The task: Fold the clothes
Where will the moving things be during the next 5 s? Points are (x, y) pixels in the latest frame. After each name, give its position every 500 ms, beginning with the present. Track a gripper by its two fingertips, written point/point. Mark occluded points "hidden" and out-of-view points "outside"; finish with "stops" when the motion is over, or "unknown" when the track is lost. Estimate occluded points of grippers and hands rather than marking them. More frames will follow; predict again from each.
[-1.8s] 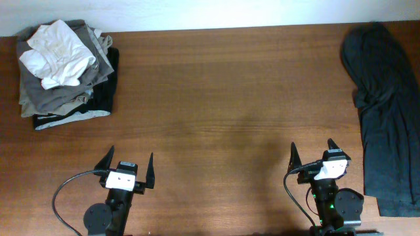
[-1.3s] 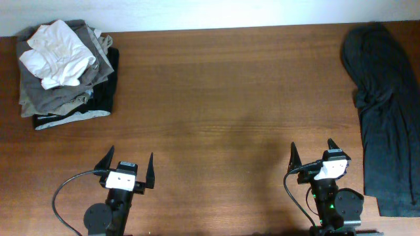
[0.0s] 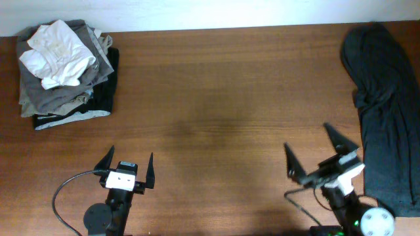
dark green T-shirt: (389, 119) (389, 119) (389, 119) (389, 119) (389, 119) (389, 119) (388, 118) (360, 108) (255, 107) (212, 114) (209, 113)
robot's right gripper: (289, 142)/(327, 123) (313, 62)/(351, 57) (356, 64)/(389, 73) (365, 85)/(393, 98) (365, 88)/(387, 98) (369, 93)/(391, 103) (378, 96)/(378, 96) (334, 77)/(334, 77) (200, 104)/(200, 104) (193, 116)/(210, 114) (234, 89)/(257, 86)

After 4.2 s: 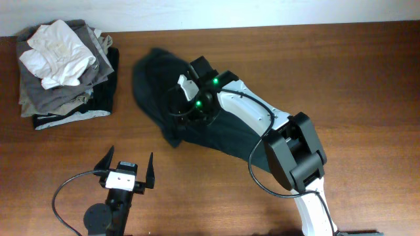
robot's left gripper: (114, 147)/(150, 154) (114, 147)/(150, 154) (116, 146)/(152, 154) (121, 127)/(158, 142) (153, 104)/(179, 110) (176, 101)/(204, 113) (174, 104)/(197, 113) (172, 112)/(193, 121) (173, 104)/(192, 111) (176, 109)/(189, 114) (177, 114)/(187, 118)
robot's right gripper: (177, 122)/(183, 121) (202, 91)/(233, 84) (241, 92)/(269, 93) (253, 91)/(286, 93) (252, 91)/(286, 93) (254, 95)/(287, 96) (270, 97)/(305, 103) (272, 97)/(307, 102) (273, 97)/(308, 102) (272, 107)/(306, 113) (272, 108)/(306, 114)

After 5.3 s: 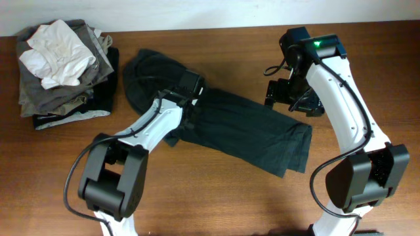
robot's left gripper: (177, 113)/(186, 117) (181, 114)/(181, 114) (178, 104)/(178, 104) (176, 106)/(178, 106) (176, 106)/(178, 107) (176, 107)/(177, 108) (176, 107)/(178, 108) (176, 107)/(178, 108) (173, 109)/(178, 111) (170, 109)/(191, 119) (167, 131)/(184, 140)
robot's right gripper: (273, 107)/(306, 114) (273, 114)/(306, 121) (272, 143)/(305, 149) (250, 177)/(280, 181) (254, 168)/(285, 172) (272, 165)/(296, 173) (269, 167)/(291, 176) (276, 170)/(280, 172) (280, 175)/(281, 175) stops

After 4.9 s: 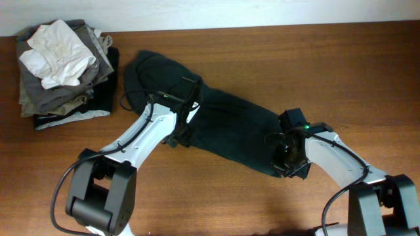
dark green T-shirt: (212, 115) (212, 115) (212, 115) (214, 118) (210, 134) (221, 148) (234, 128) (242, 108) (250, 87) (253, 87) (255, 99)
robot's left gripper: (168, 131)/(188, 140) (162, 136)/(178, 144) (169, 138)/(169, 138) (162, 120)/(162, 120) (119, 99)/(119, 99) (61, 103)/(61, 103) (168, 30)/(168, 30) outside (163, 75)/(163, 75) (171, 110)/(171, 110) (159, 153)/(159, 153)
robot's right gripper: (281, 172)/(281, 172) (281, 172)/(281, 172) (281, 173)/(281, 173) (286, 166)/(286, 167) (327, 118)/(327, 118) (371, 105)/(371, 105) (319, 28)/(319, 28) outside (359, 72)/(359, 72) (349, 116)/(349, 116) (344, 150)/(344, 150)

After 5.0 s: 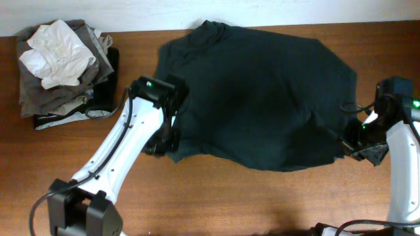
dark green T-shirt: (255, 99) (259, 111) (253, 121) (252, 121) (252, 122) (251, 123) (251, 123) (251, 123) (251, 122) (250, 119) (250, 117)
robot's left gripper: (159, 153)/(159, 153) (160, 176)/(160, 176) (161, 193)/(161, 193) (169, 182)/(172, 182) (161, 176)/(187, 178) (172, 203)/(194, 199) (167, 209)/(187, 198) (165, 199)/(184, 187) (171, 192)/(179, 187) (169, 199)/(169, 199) (171, 188)/(171, 188)
robot's right gripper: (344, 150)/(344, 150) (371, 174)/(371, 174) (371, 173)/(371, 173) (375, 174)/(375, 174) (377, 172)/(377, 172) stops

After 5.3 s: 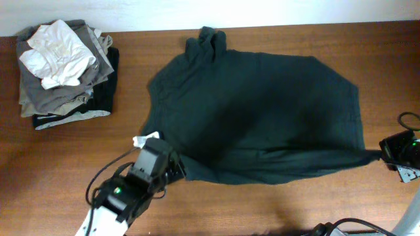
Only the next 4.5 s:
dark green T-shirt: (250, 115) (250, 110) (250, 105) (250, 104) (250, 104) (250, 104) (250, 104) (248, 104) (246, 108) (245, 113)
robot's left gripper: (177, 160)/(177, 160) (185, 121)/(185, 121) (179, 113)/(183, 112) (164, 118)/(185, 114) (184, 142)/(190, 142) (179, 143)/(179, 143) (186, 148)/(186, 148) (175, 149)/(175, 149) (165, 152)/(165, 152) (148, 168)/(148, 168)
robot's right gripper: (384, 154)/(384, 154) (377, 153)/(377, 153) (370, 140)/(370, 140) (358, 114)/(374, 143) (356, 145)/(356, 145) (350, 151)/(350, 151) (342, 146)/(342, 146) (336, 155)/(337, 155) (337, 158)/(337, 158) (348, 172)/(348, 172)

